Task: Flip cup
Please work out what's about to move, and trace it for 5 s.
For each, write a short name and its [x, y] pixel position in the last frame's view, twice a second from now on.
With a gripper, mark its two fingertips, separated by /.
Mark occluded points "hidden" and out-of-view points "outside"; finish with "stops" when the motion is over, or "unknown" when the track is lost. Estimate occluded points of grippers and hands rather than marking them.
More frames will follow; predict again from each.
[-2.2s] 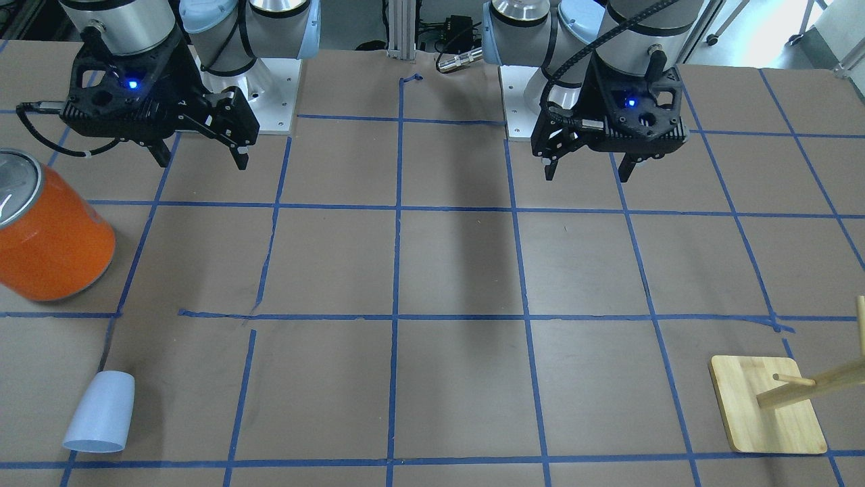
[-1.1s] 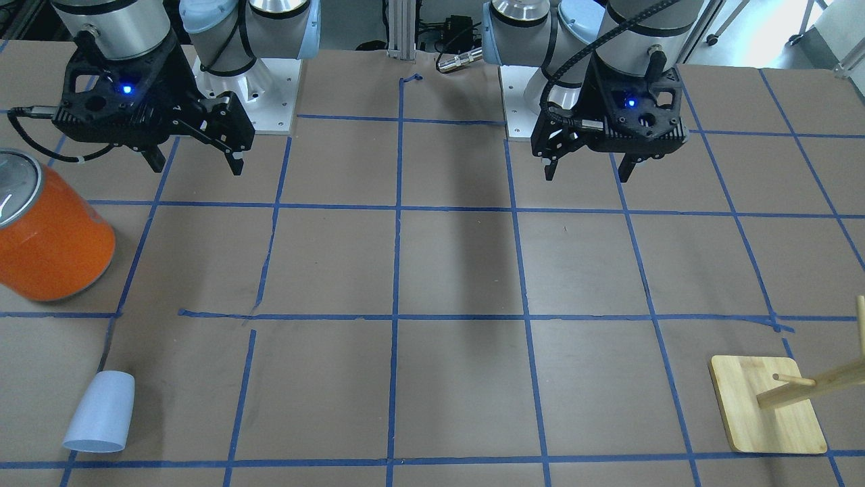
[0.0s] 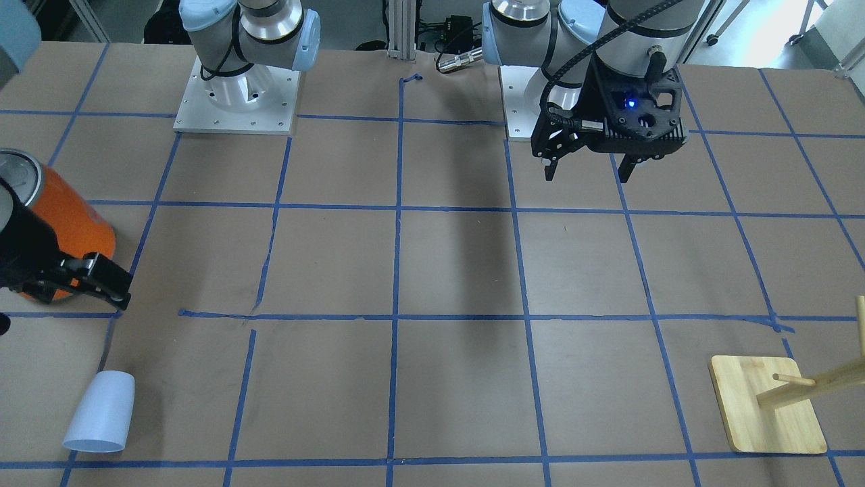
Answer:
pale blue cup: [101, 413] [103, 413] [104, 413] [105, 413] [147, 409] [244, 391] [349, 370] [397, 354] [415, 342] [425, 336] [426, 337]
robot's right gripper: [115, 330]/[46, 324] [114, 397]/[53, 395] [131, 415]/[74, 415] [138, 414]/[89, 418] [202, 402]/[151, 416] [342, 359]/[304, 392] [411, 341]/[389, 379] [434, 328]/[423, 366] [430, 322]/[426, 358] [428, 317]/[427, 354] [425, 297]/[423, 342]

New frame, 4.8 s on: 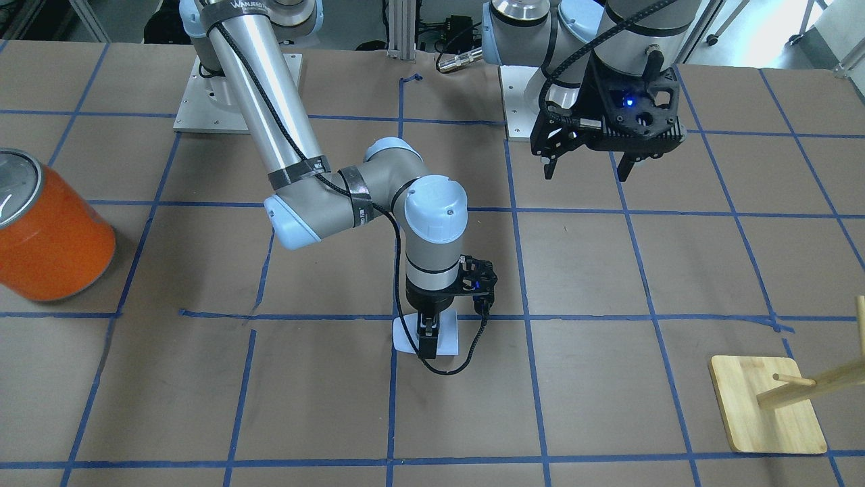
robot's left gripper: [616, 179]/[550, 178] [616, 178]/[549, 176] [603, 206]/[538, 201] [567, 250]/[510, 241] [513, 298]/[466, 288] [473, 322]/[434, 316] [466, 339]/[430, 335] [451, 339]/[421, 339] [438, 338]/[418, 338] [423, 339]/[419, 339] [425, 347]/[422, 347]
robot's right gripper: [427, 307]/[425, 350] [412, 258]/[404, 304] [373, 191]/[333, 229] [285, 160]/[214, 182] [244, 147]/[168, 149] [249, 148]/[175, 146] stops

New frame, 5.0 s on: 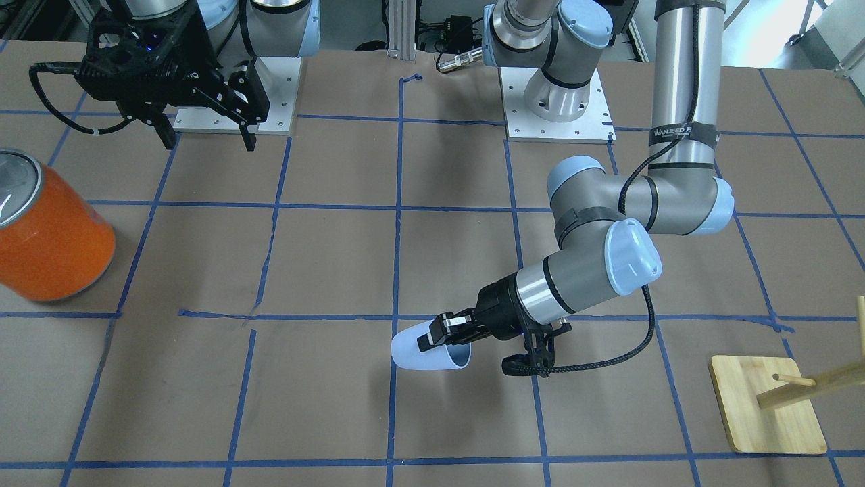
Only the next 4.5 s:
pale blue cup: [430, 348] [495, 366] [561, 385] [626, 404] [626, 401] [622, 397] stops
robot's left gripper: [424, 346]/[421, 346] [472, 368]/[468, 368] [559, 390]/[553, 390] [617, 406]/[611, 405] [613, 398]/[608, 397] [609, 396]/[604, 396] [615, 398]/[596, 396] [633, 395]/[593, 392] [631, 341]/[580, 335] [600, 255]/[542, 248]

